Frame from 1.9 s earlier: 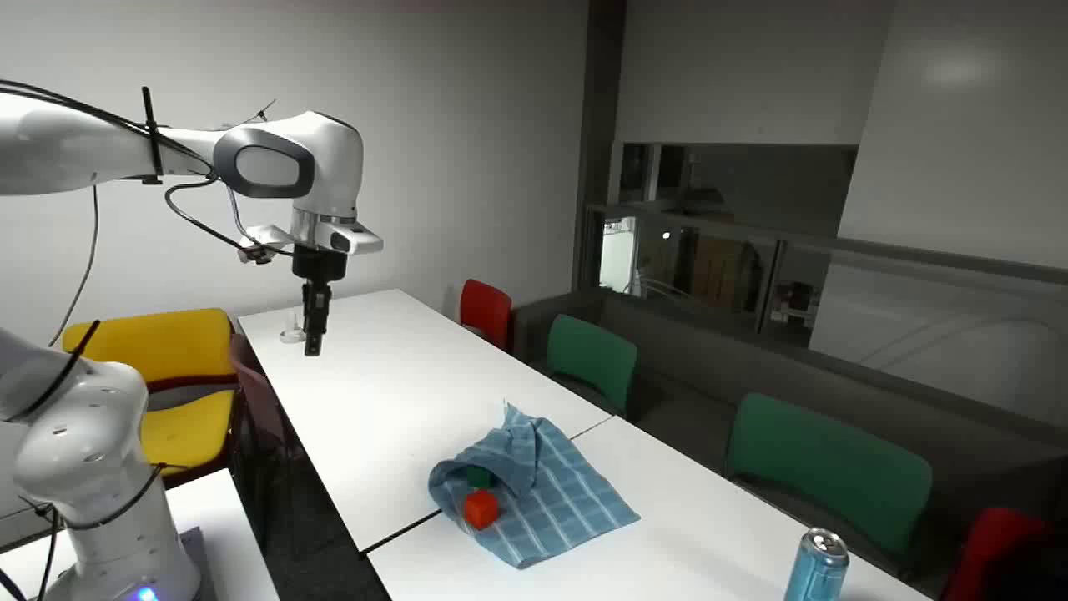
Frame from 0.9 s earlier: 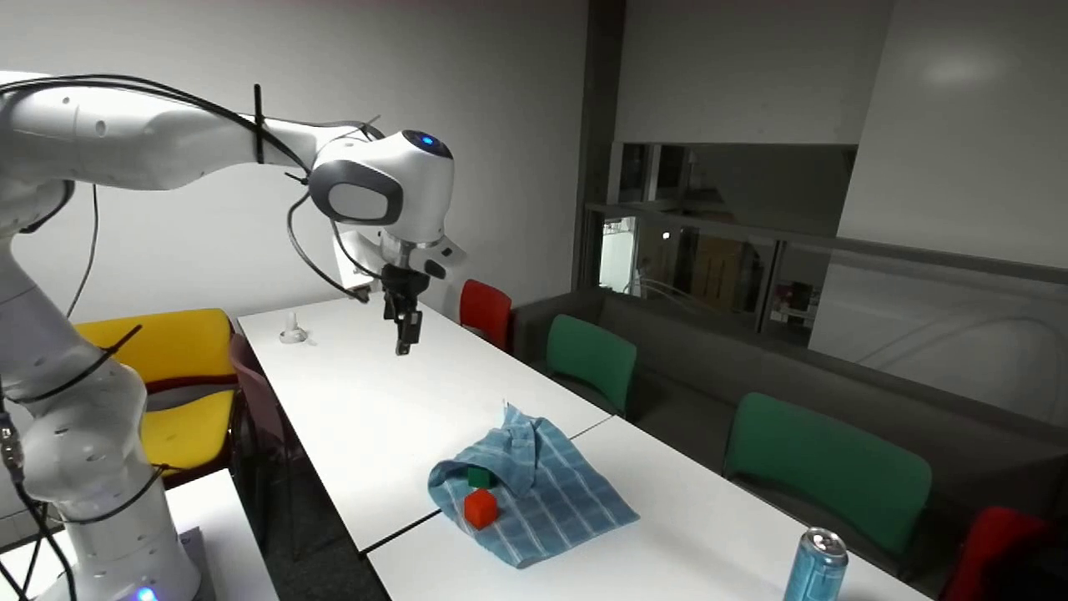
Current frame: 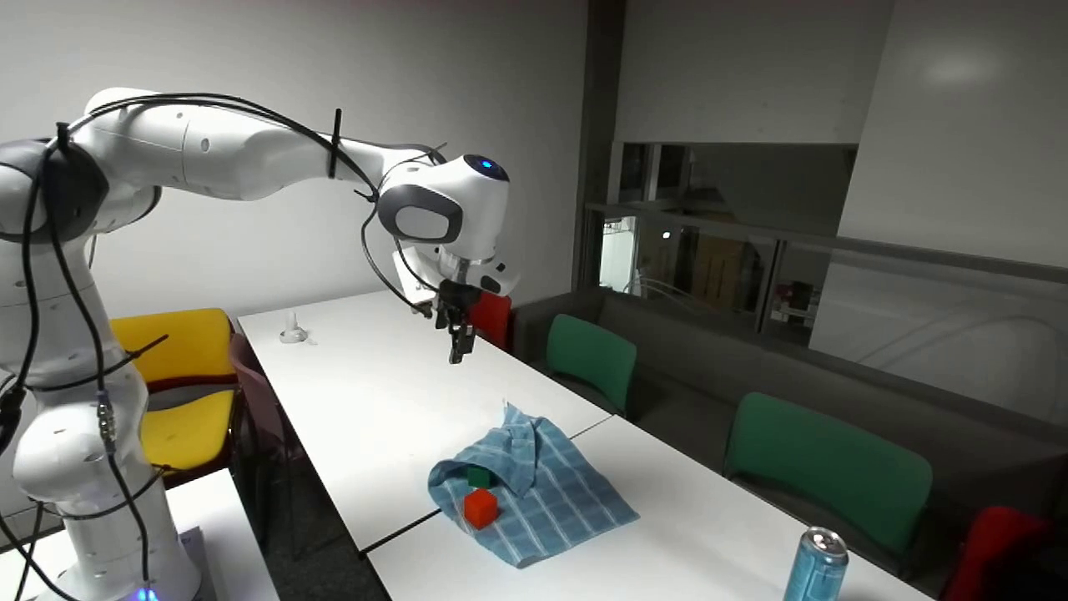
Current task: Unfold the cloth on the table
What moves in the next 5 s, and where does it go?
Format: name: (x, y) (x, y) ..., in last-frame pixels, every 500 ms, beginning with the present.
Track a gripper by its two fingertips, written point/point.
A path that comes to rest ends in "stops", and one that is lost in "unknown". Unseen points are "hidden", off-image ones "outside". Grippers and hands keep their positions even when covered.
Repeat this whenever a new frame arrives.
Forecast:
gripper: (455, 364)/(442, 332) (456, 373)/(447, 339) (453, 418)/(447, 383) (456, 453)/(457, 414) (464, 469)/(473, 430) (473, 483)/(486, 445) (489, 476)/(503, 438) stops

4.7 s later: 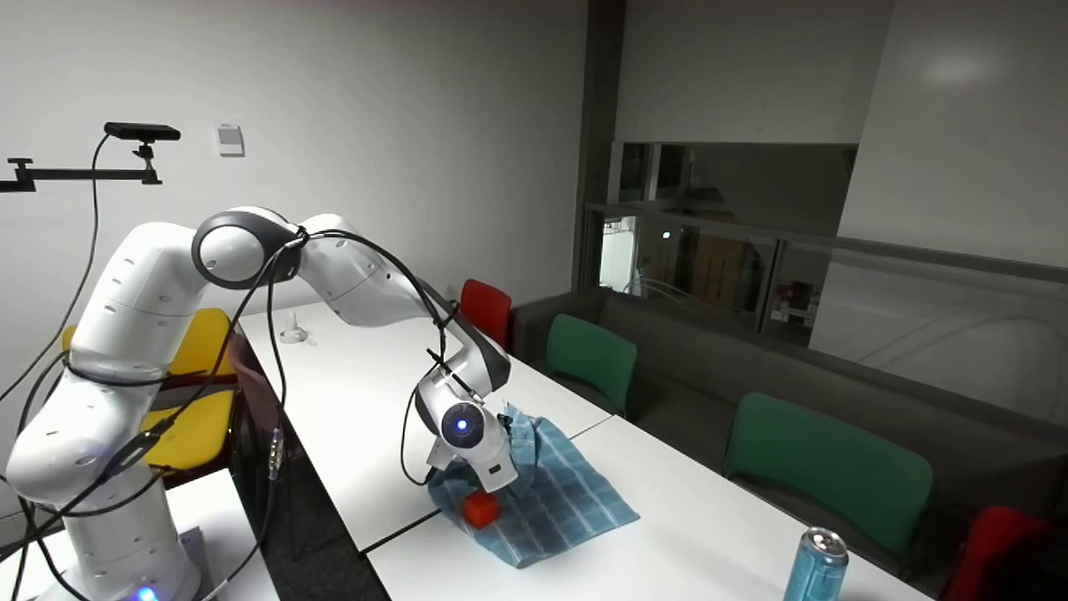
blue checked cloth: (532, 489) (532, 489) (532, 489) (532, 489) (531, 488) (530, 487) (526, 485) (524, 481) (521, 477) (508, 473) (504, 474)
gripper: (494, 475)/(506, 437) (496, 482)/(509, 444) (499, 477)/(509, 451) (504, 466)/(506, 461) (509, 458)/(509, 456) (495, 431)/(495, 430) (472, 421)/(472, 420) (460, 411)/(459, 411) (441, 399)/(440, 399) (420, 393)/(419, 392) (418, 390)/(404, 388)

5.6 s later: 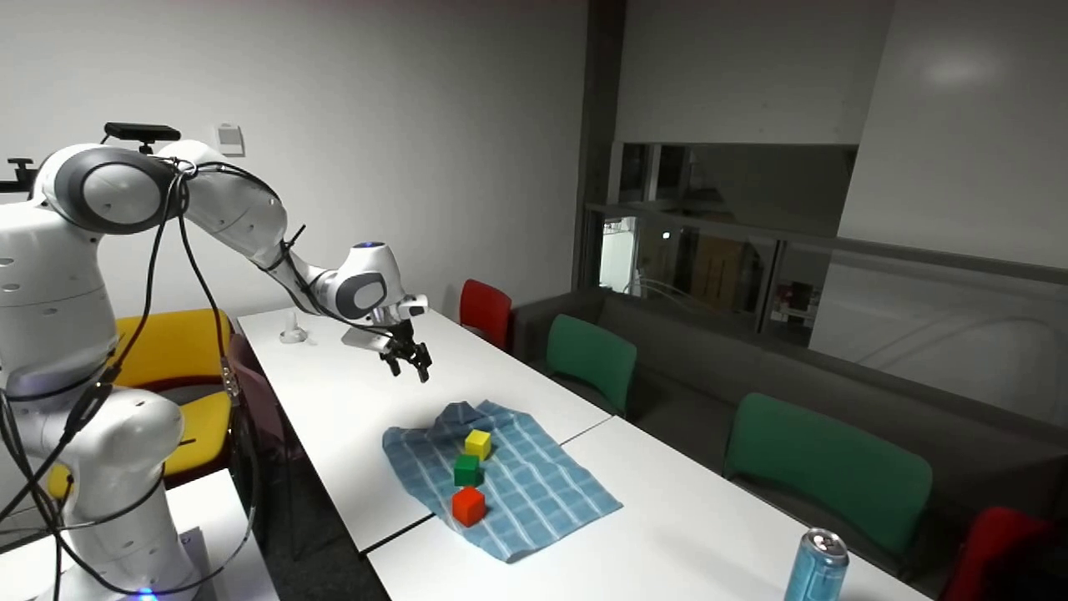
gripper: (426, 380)/(400, 374) (429, 377)/(405, 369) (428, 377)/(403, 369) (428, 372)/(403, 365) (443, 377)/(423, 367) (447, 376)/(433, 365) (446, 379)/(436, 367) (439, 387)/(433, 376) (441, 396)/(434, 390) (448, 405)/(441, 400) (450, 410)/(445, 408)

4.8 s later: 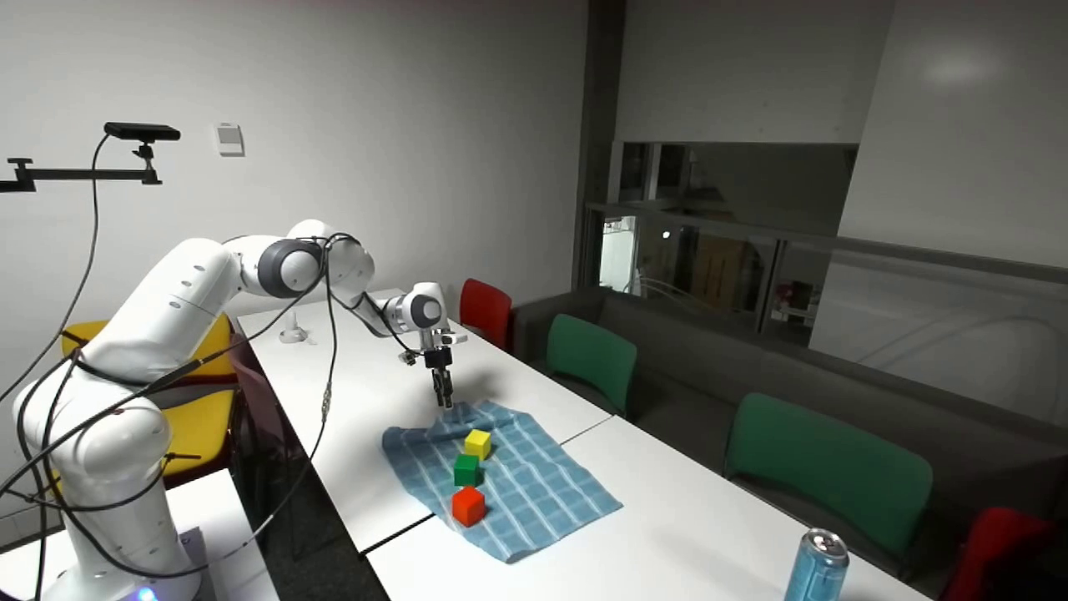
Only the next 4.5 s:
gripper: (450, 409)/(444, 405) (451, 412)/(447, 410) (452, 411)/(451, 410) (451, 403)/(451, 403) (439, 385)/(439, 385) (440, 381)/(436, 381) (444, 367)/(435, 367) (441, 347)/(432, 344) (435, 362)/(423, 356) (420, 404)/(407, 392)

